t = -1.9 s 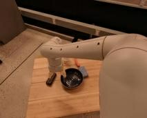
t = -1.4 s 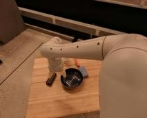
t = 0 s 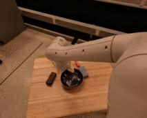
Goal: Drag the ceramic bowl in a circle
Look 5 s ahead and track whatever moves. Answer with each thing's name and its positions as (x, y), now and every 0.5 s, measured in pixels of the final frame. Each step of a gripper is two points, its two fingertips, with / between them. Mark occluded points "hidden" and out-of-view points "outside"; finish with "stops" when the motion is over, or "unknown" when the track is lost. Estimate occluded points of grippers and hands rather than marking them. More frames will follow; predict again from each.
black ceramic bowl: (72, 79) (72, 79) (72, 79) (72, 79) (72, 79) (72, 79) (71, 79) (70, 79) (72, 79) (74, 81) (74, 80)
robot's right gripper: (60, 74)/(74, 71) (65, 72)/(78, 72) (76, 75)/(89, 76) (75, 75)/(88, 76) (78, 78)/(91, 80) (76, 81)/(88, 84) (77, 82)/(85, 83) (80, 81)/(81, 81) (80, 82)/(81, 82) (85, 83)/(86, 83) (86, 80)/(87, 80)

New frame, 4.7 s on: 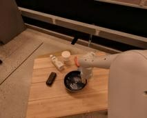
black ceramic bowl: (75, 81) (72, 79) (69, 76) (66, 78) (70, 82) (76, 81) (76, 77) (70, 75) (66, 79) (69, 81) (72, 79)
blue sponge: (83, 72) (84, 72) (84, 71) (84, 71) (84, 71) (84, 70) (84, 70) (85, 69) (85, 69) (85, 69) hidden
robot's right gripper: (86, 83)/(87, 83) (85, 77)/(86, 77) (80, 75)/(81, 75) (76, 80)/(77, 80) (81, 84)/(82, 84) (87, 83)/(88, 83) (87, 78)/(87, 78) (79, 75)/(80, 75) (75, 79)/(76, 79) (81, 83)/(81, 83) (84, 79)/(85, 79)

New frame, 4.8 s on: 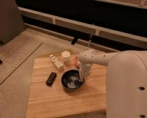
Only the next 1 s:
black ceramic bowl: (73, 80) (72, 77) (70, 78)
robot's right gripper: (84, 81)/(84, 81) (80, 78)/(84, 78) (75, 78)/(87, 80)

